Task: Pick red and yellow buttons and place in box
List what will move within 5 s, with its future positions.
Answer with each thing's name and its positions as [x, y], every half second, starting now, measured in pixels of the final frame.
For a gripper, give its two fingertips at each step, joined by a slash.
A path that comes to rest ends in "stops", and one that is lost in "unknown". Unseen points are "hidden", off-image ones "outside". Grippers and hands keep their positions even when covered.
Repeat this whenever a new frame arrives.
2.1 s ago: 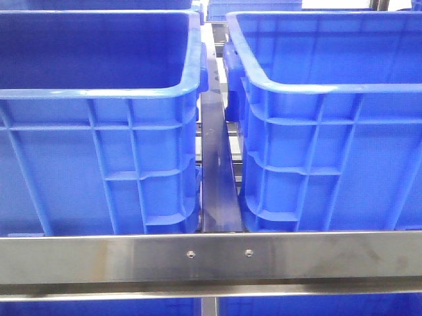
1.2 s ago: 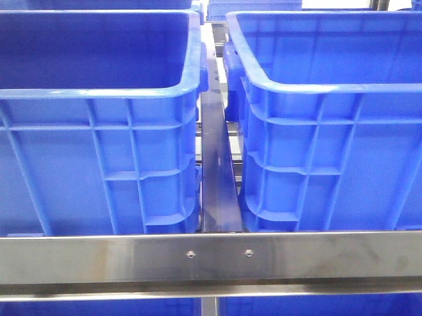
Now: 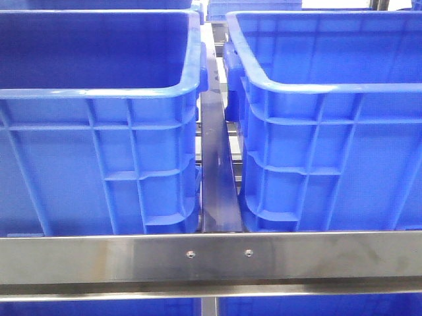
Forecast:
yellow push button: hidden hidden hidden hidden hidden hidden [54, 26] [116, 17] [155, 12] [185, 9] [195, 8]
left gripper: outside outside [0, 89]/[30, 75] [0, 137]/[38, 133] [3, 136]/[33, 133] [7, 134]/[28, 132] [49, 48]/[63, 38] [119, 17]/[134, 6] [158, 11]/[173, 2] [187, 8]/[201, 0] [196, 7]/[211, 0]

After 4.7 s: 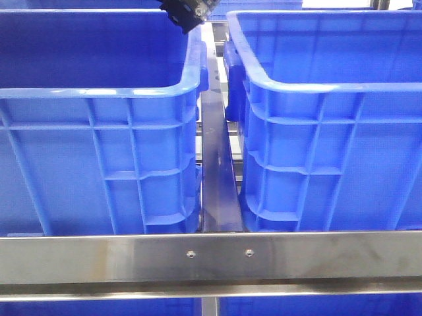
yellow push button: [195, 8] [195, 8] [195, 8] [195, 8] [195, 8] [195, 8] [195, 7] [196, 7] [196, 7] [284, 2] [357, 18]
left gripper: [196, 7]/[211, 0] [196, 7]/[211, 0] [196, 7]/[211, 0] [196, 7]/[211, 0] [196, 7]/[211, 0] [196, 7]/[211, 0] [196, 6]/[211, 0] [196, 7]/[212, 0] [192, 16]/[218, 0] [189, 17]/[221, 0] [189, 18]/[221, 0]
right gripper: outside outside outside outside outside [254, 0]/[254, 0] [238, 0]/[237, 0] [216, 0]/[213, 0] [214, 0]/[211, 0] [299, 0]/[295, 0] [358, 0]/[369, 0]

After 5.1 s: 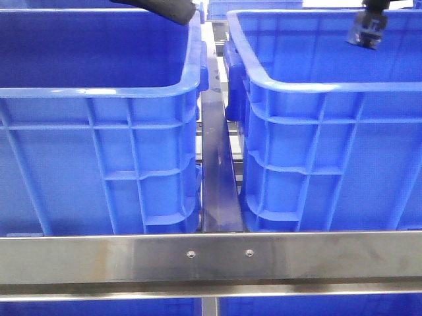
yellow push button: [369, 22] [355, 45] [342, 68] [335, 85] [339, 93] hidden hidden hidden hidden hidden hidden
left gripper: [189, 18]/[221, 0] [189, 19]/[221, 0] [189, 19]/[221, 0] [189, 19]/[221, 0] [189, 19]/[221, 0] [189, 19]/[221, 0] [189, 19]/[221, 0] [189, 19]/[221, 0] [189, 20]/[220, 0] [168, 28]/[204, 2] [125, 54]/[171, 24]
right gripper: [368, 0]/[382, 0] [344, 28]/[368, 27] [326, 54]/[355, 53] [319, 72]/[348, 72] [316, 78]/[359, 78] [325, 63]/[374, 62] [342, 39]/[383, 32] [359, 15]/[392, 3] outside outside outside

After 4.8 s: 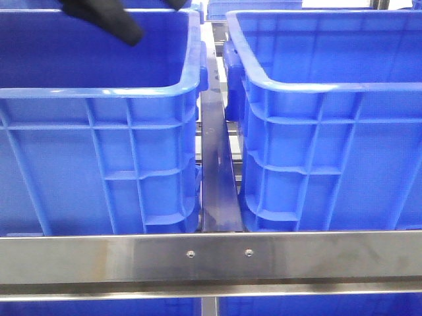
red push button: hidden hidden hidden hidden hidden hidden [122, 32] [167, 19] [206, 16] stops
left gripper: [137, 39]/[181, 4] [106, 77]/[156, 54] [75, 114]/[130, 103] [59, 139]/[117, 135] [69, 142]/[111, 139] [92, 112]/[110, 108] [124, 38]/[137, 28] [170, 23]/[184, 13] [210, 20]/[225, 11] stops

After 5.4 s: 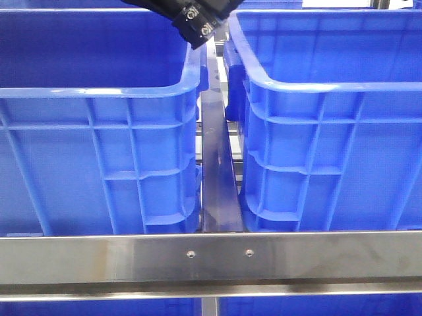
red push button: [206, 16] [206, 16] [206, 17] [207, 19] [251, 8] [306, 15] [350, 39] [395, 63] [381, 80] [374, 93] [373, 96]
left gripper: [210, 20]/[225, 12] [210, 20]/[225, 12] [209, 21]/[225, 12] [202, 29]/[225, 10] [189, 40]/[224, 5] [189, 42]/[223, 5] stops
right gripper: outside [258, 18]/[258, 0] [243, 27]/[239, 0] [229, 11]/[223, 0] [269, 5]/[264, 0] [316, 11]/[318, 11] [350, 28]/[363, 30] [384, 46]/[409, 48] [369, 65]/[395, 67] [357, 77]/[388, 80] [351, 72]/[391, 78]

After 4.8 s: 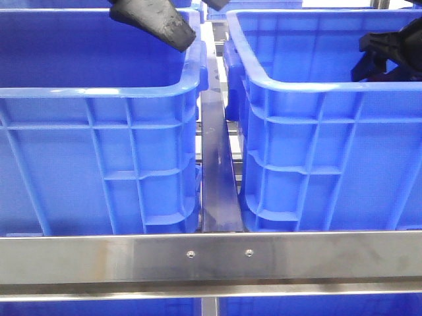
left gripper: [189, 45]/[221, 6] [189, 45]/[221, 6] [189, 44]/[222, 6] [189, 41]/[224, 5] [189, 40]/[225, 5] [191, 37]/[223, 7] [193, 34]/[221, 9] outside outside [71, 2]/[100, 0] outside
right gripper: [353, 78]/[394, 84] [349, 63]/[386, 70] [351, 31]/[390, 25] [377, 22]/[413, 13] outside outside outside outside outside outside outside

